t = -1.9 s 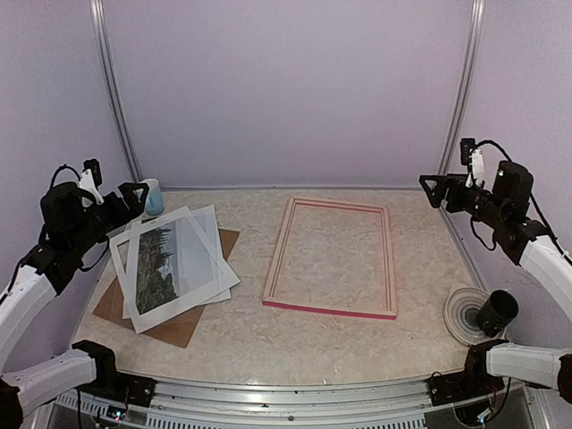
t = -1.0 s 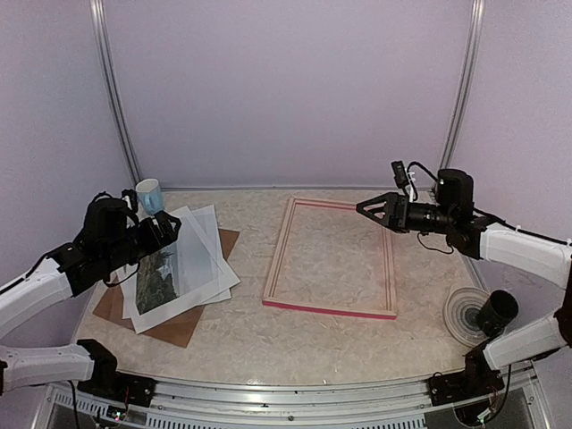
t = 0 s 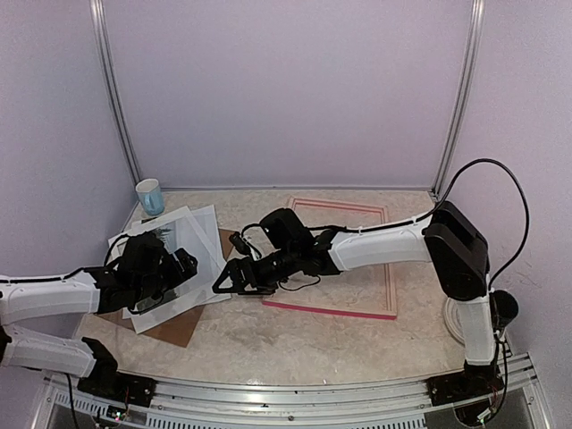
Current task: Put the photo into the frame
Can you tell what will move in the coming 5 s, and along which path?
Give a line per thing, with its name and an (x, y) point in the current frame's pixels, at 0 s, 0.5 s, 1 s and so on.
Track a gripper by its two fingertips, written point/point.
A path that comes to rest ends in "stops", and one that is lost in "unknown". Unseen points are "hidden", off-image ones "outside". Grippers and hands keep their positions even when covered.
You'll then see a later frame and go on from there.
clear plastic sheet: (172, 263) (172, 263) (172, 263) (172, 263) (172, 263) (172, 263) (173, 263) (174, 263) (180, 262) (193, 258) (214, 251)
robot's left gripper: (169, 278)/(195, 260) (170, 289)/(193, 270) (176, 293)/(199, 274) (182, 292)/(203, 273) (183, 293)/(204, 273) (185, 293)/(205, 273) (185, 295)/(204, 275) (181, 296)/(201, 276) (173, 282)/(193, 262) (168, 281)/(189, 262) (167, 280)/(187, 261)
robot's right gripper: (215, 290)/(238, 292) (210, 304)/(234, 311) (204, 305)/(227, 314) (202, 303)/(222, 314) (203, 305)/(220, 317) (206, 311)/(215, 319) (209, 313)/(211, 315) (211, 314)/(211, 314) (215, 316)/(215, 316) (221, 301)/(221, 301) (250, 287)/(250, 287)

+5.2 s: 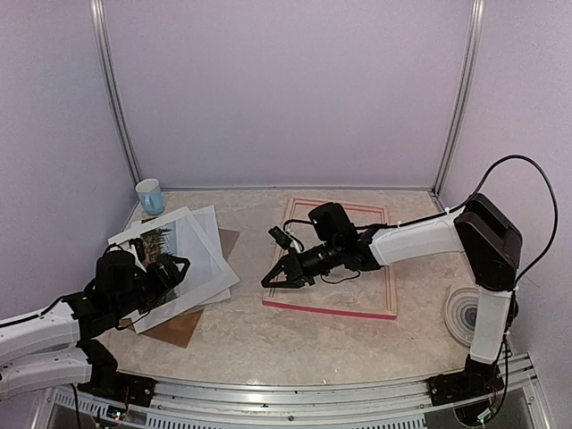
clear plastic sheet: (225, 248) (265, 253) (275, 256) (280, 258) stops
robot's left gripper: (168, 280)/(188, 261) (168, 281)/(188, 262) (170, 285)/(191, 266) (173, 285)/(194, 267) (175, 285)/(196, 267) (177, 283)/(198, 265) (179, 272)/(201, 254) (186, 256)/(212, 241) (211, 248)/(239, 239) (215, 253)/(242, 244) (219, 266)/(246, 257)
robot's right gripper: (265, 283)/(265, 283) (313, 294)/(313, 294) (326, 300)/(326, 300) (336, 303)/(337, 303) (340, 298)/(348, 301) (361, 253)/(388, 252) (394, 226)/(426, 231) (359, 247)/(390, 247) (335, 247)/(359, 252) (329, 250)/(348, 259) (323, 255)/(340, 266)

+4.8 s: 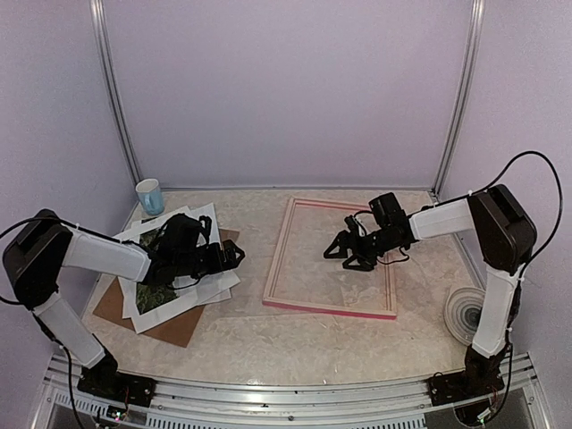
clear plastic sheet: (281, 258) (281, 258) (281, 258) (281, 258) (281, 258) (281, 257) (283, 256) (293, 250) (305, 250) (316, 250) (322, 252)
robot's left gripper: (216, 263)/(243, 254) (222, 271)/(248, 262) (224, 272)/(250, 263) (224, 273)/(250, 264) (224, 273)/(250, 264) (225, 273)/(251, 264) (225, 272)/(251, 263) (222, 249)/(246, 237) (217, 258)/(242, 246) (216, 261)/(240, 250) (216, 263)/(240, 251)
robot's right gripper: (326, 255)/(344, 265) (320, 254)/(335, 266) (317, 254)/(327, 266) (315, 255)/(322, 266) (311, 259)/(318, 270) (313, 263)/(315, 266) (316, 265)/(316, 265) (326, 254)/(326, 254) (337, 256)/(337, 256) (345, 256)/(345, 256) (350, 260)/(350, 260)

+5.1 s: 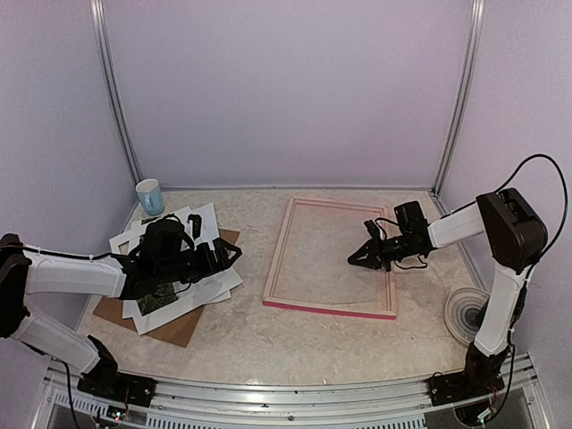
robot's right gripper: (351, 260)/(351, 260) (353, 262)/(353, 262) (356, 263)/(356, 263) (358, 264)/(358, 264) (359, 263)/(359, 263) stops

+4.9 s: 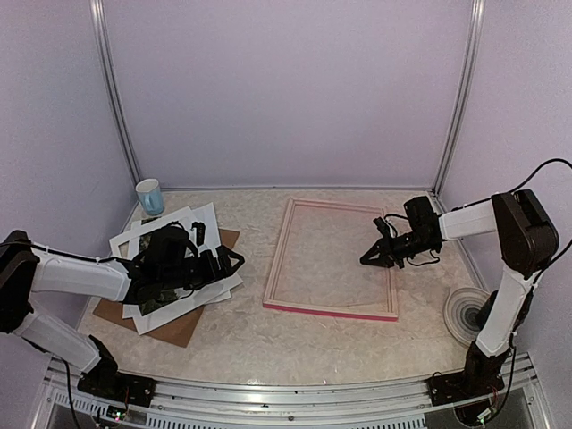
robot's left gripper: (219, 271)/(243, 259) (219, 270)/(243, 259) (219, 270)/(243, 258) (220, 270)/(244, 258) (221, 270)/(245, 258) (224, 273)/(248, 262) (224, 273)/(249, 262) (225, 273)/(249, 263) (226, 274)/(250, 263) (229, 272)/(253, 261) (244, 253)/(270, 242)
robot's right gripper: (363, 261)/(363, 261) (363, 261)/(363, 261) (364, 262)/(364, 262) (366, 261)/(366, 261) (365, 261)/(365, 261) (365, 261)/(365, 261) (364, 258)/(369, 263) (365, 255)/(376, 262) (375, 253)/(389, 259) (386, 247)/(402, 251) (393, 248)/(403, 250)

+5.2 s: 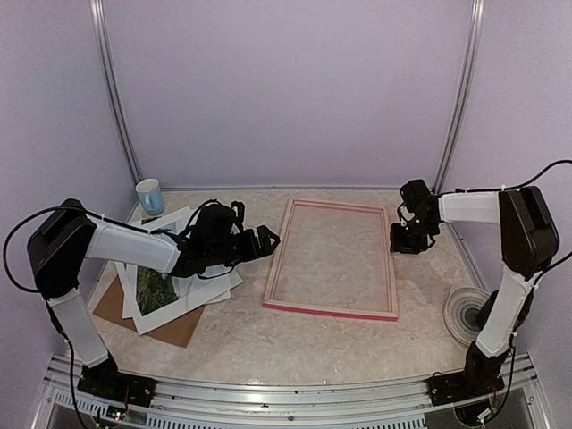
clear plastic sheet: (334, 256) (334, 256) (334, 256) (333, 254) (323, 248) stops
pink wooden picture frame: (334, 256) (334, 256) (334, 256) (333, 255) (323, 249) (324, 250) stops
robot's left gripper: (251, 250)/(278, 240) (253, 260)/(281, 252) (253, 261)/(281, 252) (257, 261)/(284, 253) (258, 271)/(284, 262) (260, 275)/(285, 265) (262, 275)/(287, 265) (258, 270)/(284, 261) (258, 263)/(286, 254) (255, 256)/(283, 247) (252, 252)/(281, 243)
robot's right gripper: (391, 250)/(401, 251) (387, 250)/(398, 251) (386, 251)/(397, 251) (383, 251)/(391, 252) (370, 239)/(376, 239) (377, 248)/(384, 247) (385, 260)/(393, 259) (382, 268)/(390, 268) (382, 260)/(393, 259) (379, 256)/(397, 255) (378, 256)/(398, 255)

